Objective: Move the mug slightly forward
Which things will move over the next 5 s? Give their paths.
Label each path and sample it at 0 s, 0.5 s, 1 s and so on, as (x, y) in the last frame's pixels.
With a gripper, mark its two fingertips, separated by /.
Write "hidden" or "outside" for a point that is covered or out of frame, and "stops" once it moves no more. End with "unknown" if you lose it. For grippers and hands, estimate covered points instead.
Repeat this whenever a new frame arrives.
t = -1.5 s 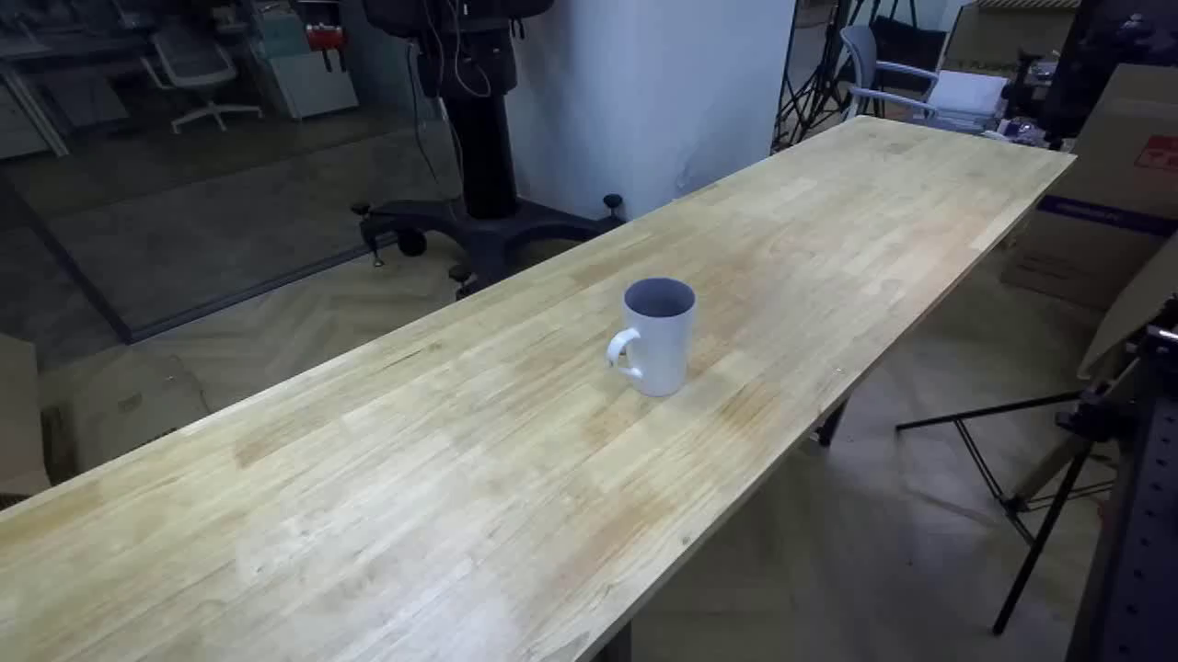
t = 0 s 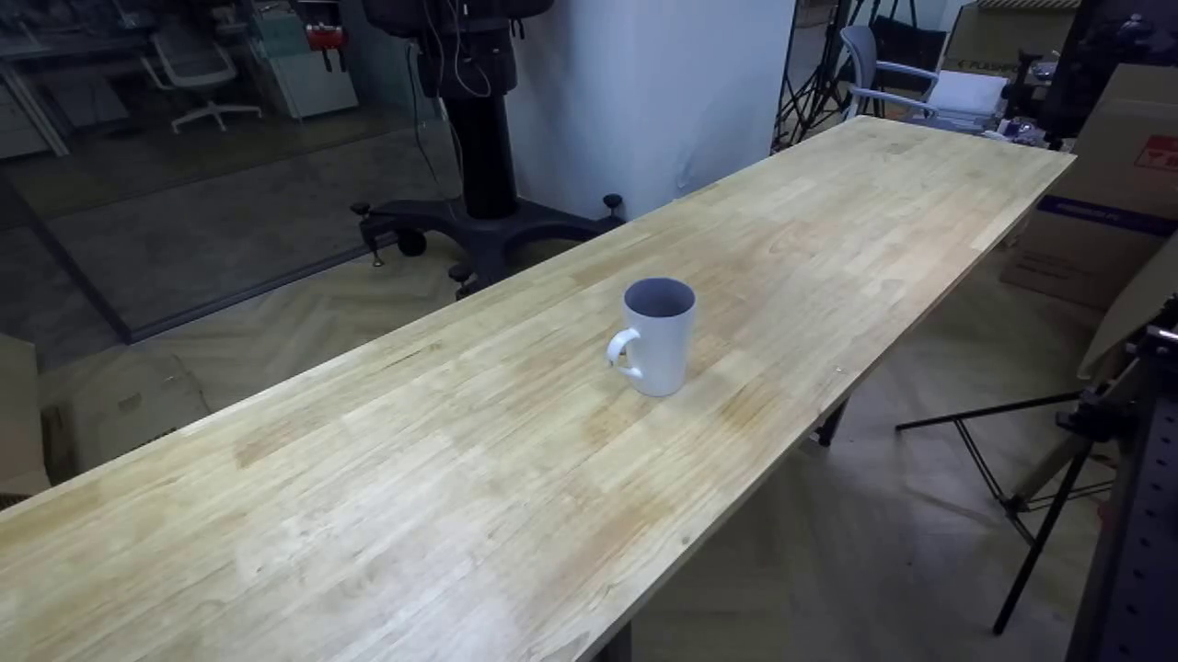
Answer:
gripper: outside outside (808, 122)/(762, 155) (746, 169)/(700, 199) (764, 209)/(718, 241) (755, 246)/(711, 277) (716, 260)/(673, 291) (690, 270)/(649, 301) (679, 291)/(660, 306) (671, 306)/(667, 309) (668, 304)/(664, 307)

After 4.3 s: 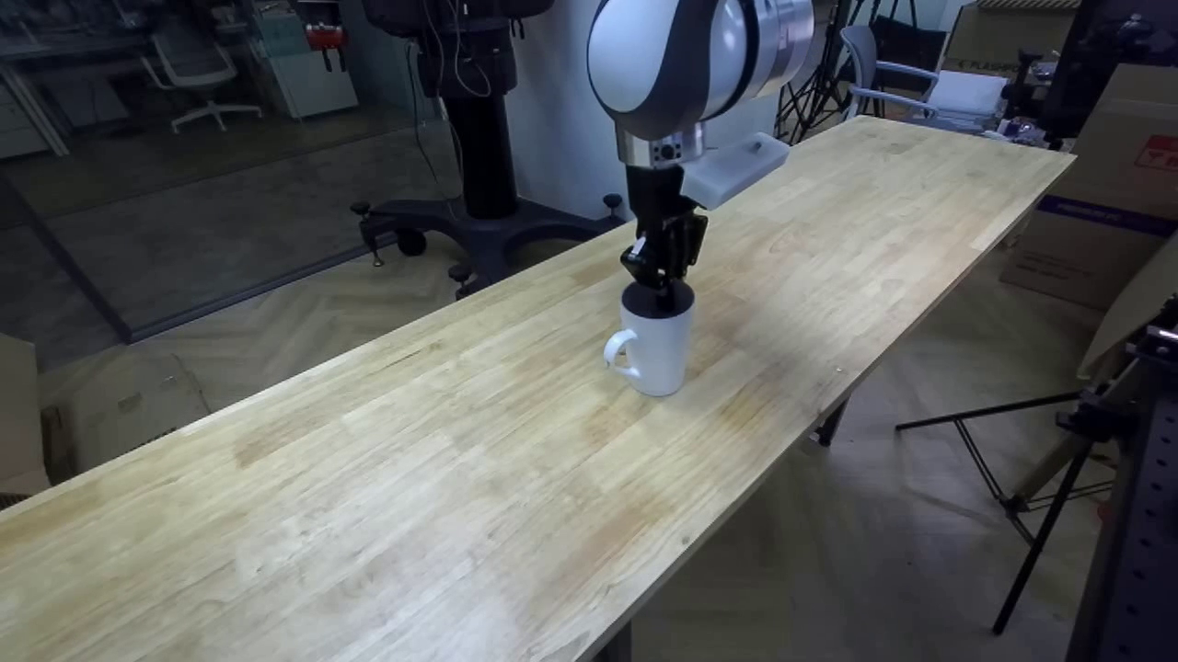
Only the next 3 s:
white mug: (652, 336) (645, 340) (627, 313) (618, 290) (630, 278) stops
gripper: (673, 302)/(666, 308) (671, 306)/(667, 309) (654, 290)/(649, 293) (654, 266)/(648, 268) (664, 260)/(657, 260) (676, 253)/(639, 249) (663, 235)/(607, 221)

